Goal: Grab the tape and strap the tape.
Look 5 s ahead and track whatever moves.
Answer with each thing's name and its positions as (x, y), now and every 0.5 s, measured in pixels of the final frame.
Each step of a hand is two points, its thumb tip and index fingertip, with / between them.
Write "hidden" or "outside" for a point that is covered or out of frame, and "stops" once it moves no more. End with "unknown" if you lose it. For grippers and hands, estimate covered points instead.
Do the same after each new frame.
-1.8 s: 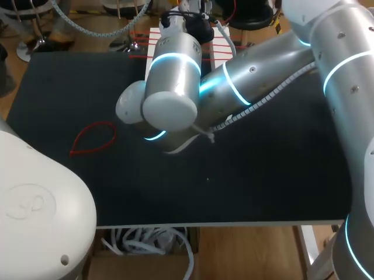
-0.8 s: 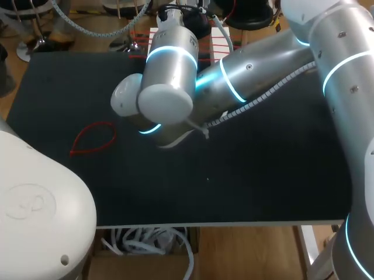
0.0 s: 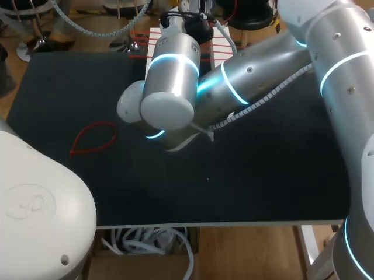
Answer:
red zip tie: (209, 9) (208, 9) (208, 8) (206, 9) (204, 9) (201, 9) (198, 9) (200, 9) (202, 10) (183, 33) (160, 63)
human hand: outside outside outside outside outside outside (358, 32)/(351, 26) outside outside outside (257, 140)/(247, 132)
robot's left gripper: outside outside outside outside outside outside outside outside outside (175, 1) (133, 47)

